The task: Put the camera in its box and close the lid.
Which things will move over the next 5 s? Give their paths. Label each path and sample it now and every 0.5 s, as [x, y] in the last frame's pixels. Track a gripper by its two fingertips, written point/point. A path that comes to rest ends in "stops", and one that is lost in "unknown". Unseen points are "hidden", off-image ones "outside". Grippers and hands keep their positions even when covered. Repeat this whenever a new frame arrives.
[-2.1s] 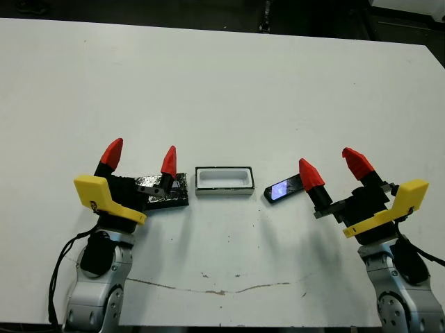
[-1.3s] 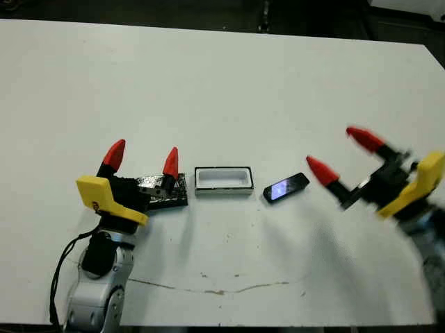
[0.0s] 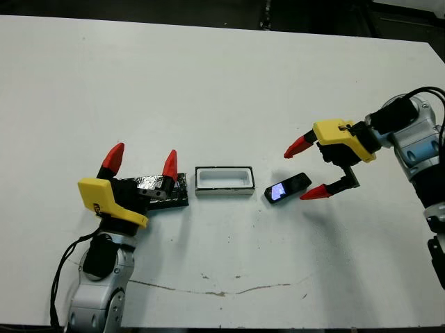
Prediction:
small black camera: [287, 188] [287, 188] [285, 184] [300, 171] [278, 152] [241, 156] [222, 164] [221, 171] [221, 172] [228, 172] [228, 174]
right gripper: [300, 198]/[284, 157] [288, 203]/[280, 171] [284, 193]/[280, 176] [300, 180]/[299, 164] [276, 162]/[279, 145] [239, 166]/[243, 148] [220, 173]/[224, 157] [219, 180]/[221, 164] [219, 182]/[221, 165] [225, 182]/[226, 165] [233, 188]/[231, 165]

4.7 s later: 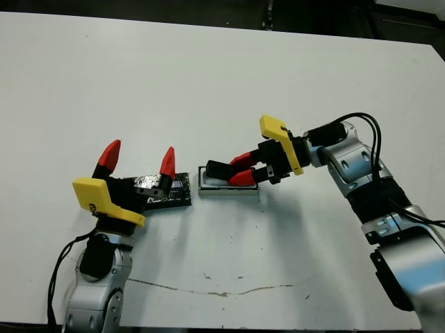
left gripper: [120, 139]/[172, 146] [120, 140]/[173, 147] [120, 140]/[173, 147] [119, 139]/[172, 147] [124, 129]/[167, 150] [141, 109]/[160, 156] [162, 132]/[162, 180] [172, 153]/[165, 201] [172, 161]/[165, 208] [169, 165]/[164, 211] [161, 169]/[160, 209]
right gripper: [227, 182]/[228, 165] [237, 192]/[233, 166] [248, 184]/[247, 146] [273, 164]/[290, 132] [303, 168]/[327, 159] [312, 173]/[322, 170] [314, 174]/[319, 172] stops

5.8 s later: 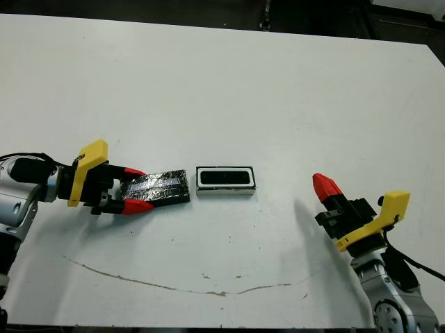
glossy black box lid: [155, 190] [158, 177] [170, 169] [191, 170] [202, 173] [211, 173] [223, 174] [232, 177] [232, 178] [230, 178] [228, 178]
left gripper: [149, 176]/[154, 207] [149, 165]/[158, 193] [160, 159]/[171, 185] [181, 160]/[190, 186] [192, 161]/[200, 189] [202, 161]/[209, 189] [213, 162]/[221, 191] [224, 163]/[232, 194] [227, 164]/[234, 195] [234, 163]/[236, 202] [211, 161]/[214, 200]

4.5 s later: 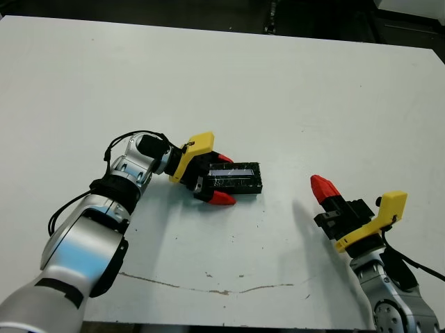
left gripper: [234, 163]/[236, 202] [211, 161]/[214, 200] [188, 158]/[192, 197] [189, 150]/[194, 182] [207, 138]/[213, 159] [224, 126]/[232, 135] [237, 138]/[240, 141] [238, 157]/[241, 160] [231, 154]/[234, 158] [191, 141]/[195, 144] [152, 128]/[156, 131]
right gripper: [311, 177]/[316, 175] [310, 177]/[315, 175] [310, 177]/[315, 175] [309, 177]/[314, 175] [309, 177]/[313, 175] [308, 177]/[312, 175] [308, 178]/[312, 176] [308, 178]/[312, 176] [310, 175]/[315, 173] [323, 162]/[327, 160] [335, 149]/[340, 147]

